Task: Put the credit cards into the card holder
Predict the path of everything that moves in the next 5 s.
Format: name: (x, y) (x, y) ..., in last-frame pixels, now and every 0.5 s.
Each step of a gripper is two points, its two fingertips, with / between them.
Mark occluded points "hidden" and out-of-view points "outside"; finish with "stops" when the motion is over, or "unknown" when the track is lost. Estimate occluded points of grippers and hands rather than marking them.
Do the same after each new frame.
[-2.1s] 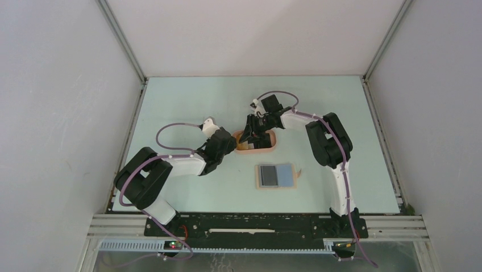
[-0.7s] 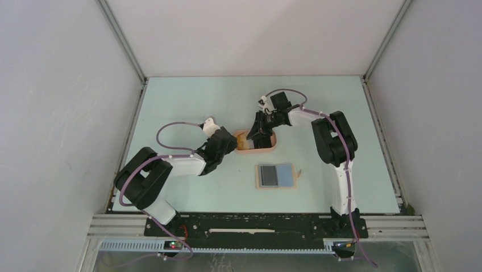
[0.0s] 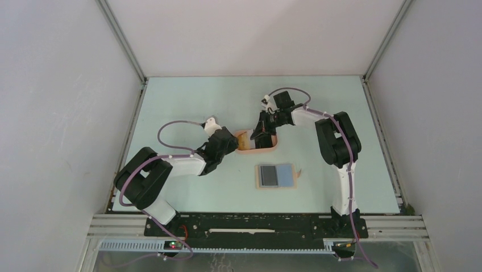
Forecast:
white credit card: (252, 139) (255, 136) (264, 144) (274, 152) (277, 157) (276, 160) (275, 161) (275, 161) (269, 159) (257, 153) (261, 155)
robot's left gripper: (232, 141)/(237, 139) (234, 139)/(241, 136) (233, 142)/(241, 140) (247, 152)/(252, 158) (260, 161)/(263, 171) (264, 160)/(266, 170) (268, 157)/(270, 163) (273, 160)/(273, 160) (265, 160)/(265, 160) (253, 154)/(253, 154) (263, 158)/(263, 158)
robot's right gripper: (252, 138)/(252, 138) (256, 133)/(256, 133) (260, 133)/(260, 133) (277, 146)/(277, 146) (282, 157)/(282, 157) (280, 159)/(280, 159) (278, 159)/(278, 159) (278, 160)/(278, 160) (281, 167)/(278, 154) (288, 162)/(286, 148) (281, 150)/(280, 147)

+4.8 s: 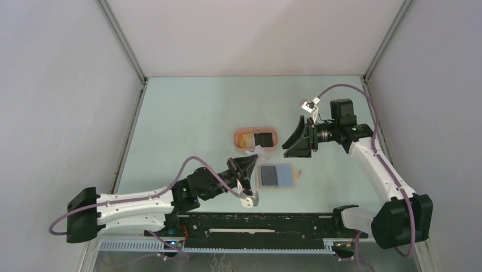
white credit card: (258, 154) (266, 155) (267, 155) (271, 156) (278, 159) (280, 168) (285, 169) (285, 170) (284, 167) (287, 159) (288, 160)
robot's left gripper: (258, 157)/(258, 157) (267, 158)/(267, 158) (270, 159)/(270, 159) (265, 157)/(269, 169) (250, 156)/(264, 173) (250, 165)/(258, 168) (252, 170)/(260, 169) (252, 175)/(262, 173) (253, 173)/(263, 172) (267, 158)/(274, 163) (278, 162)/(282, 168)
robot's right gripper: (284, 154)/(283, 146) (274, 152)/(274, 151) (271, 153)/(271, 153) (273, 151)/(273, 151) (280, 155)/(280, 155) (283, 166)/(283, 166) (288, 165)/(288, 165) (288, 168)/(288, 168) (287, 161)/(287, 161) (292, 155)/(292, 155) (294, 157)/(294, 157)

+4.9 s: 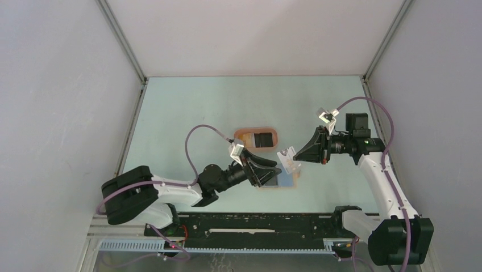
white credit card: (288, 160) (288, 160) (286, 165) (284, 169) (283, 172) (283, 170) (281, 169) (285, 166) stops
robot's left gripper: (277, 162)/(280, 168) (285, 161)/(287, 164) (285, 163)/(285, 163) (279, 171)/(279, 171) (279, 174)/(279, 174) (264, 162)/(269, 169) (253, 171)/(260, 174) (254, 174)/(264, 175) (256, 175)/(266, 175) stops
robot's right gripper: (294, 157)/(294, 157) (293, 157)/(293, 157) (292, 161)/(291, 158) (290, 167)/(288, 160) (286, 166)/(286, 166) (288, 162)/(288, 162) (285, 163)/(285, 163) (290, 160)/(290, 160) stops

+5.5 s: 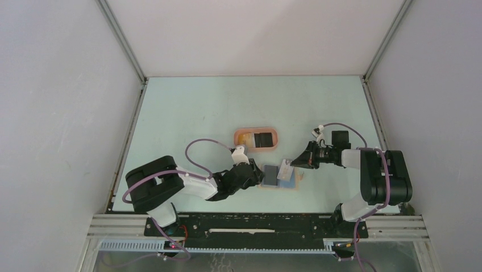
white credit card: (285, 170) (283, 171) (283, 173) (281, 176) (280, 176) (280, 177) stops
robot's right gripper: (291, 163)/(291, 163) (289, 165)/(289, 165) (288, 167)/(288, 167) (286, 170)/(286, 170) (285, 170)/(285, 170) (284, 170)/(284, 170) (283, 170)/(283, 170) (280, 170)/(280, 171) (279, 169)/(282, 171) stops

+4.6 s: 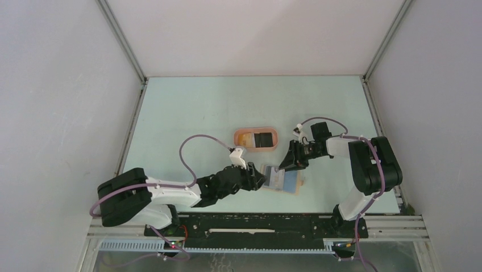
robot's left gripper: (259, 175)/(266, 177) (260, 176)/(268, 179) (255, 167)/(267, 172) (254, 168)/(267, 172) (255, 174)/(266, 176) (259, 177)/(267, 179) (262, 179)/(268, 181) (261, 177)/(269, 178) (253, 168)/(264, 171) (249, 177)/(256, 178) (253, 178)/(260, 179)
robot's right gripper: (279, 168)/(283, 169) (280, 165)/(285, 167) (283, 162)/(288, 163) (281, 168)/(286, 169) (279, 172)/(285, 174) (277, 175)/(282, 177) (274, 176)/(278, 177) (272, 173)/(278, 174) (277, 167)/(284, 167) (280, 172)/(280, 172) (279, 174)/(279, 174)

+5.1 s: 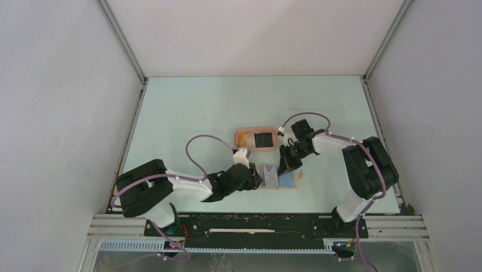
white credit card: (270, 177) (271, 177) (271, 177) (270, 177) (271, 177) (271, 177) (271, 177) (272, 177) (274, 176) (278, 173) (281, 171)
tan card holder with blue sleeves: (278, 177) (278, 177) (278, 177) (278, 177) (278, 177) (278, 177) (278, 177) (279, 177) (281, 176) (286, 174) (290, 173)
robot's left gripper: (254, 178)/(261, 179) (254, 173)/(261, 175) (241, 161)/(256, 166) (242, 171)/(257, 174) (247, 181)/(261, 180) (253, 180)/(266, 176) (257, 180)/(268, 177) (260, 180)/(267, 178) (265, 181)/(271, 180) (269, 178)/(275, 177) (280, 169)/(287, 169)
robot's right gripper: (278, 174)/(278, 174) (281, 167)/(281, 167) (295, 154)/(299, 146) (292, 170)/(293, 160) (290, 175)/(290, 174) (290, 177)/(290, 177) (290, 177)/(290, 177) (290, 178)/(290, 178) (289, 179)/(289, 179) (292, 168)/(292, 168) (303, 159)/(306, 157)

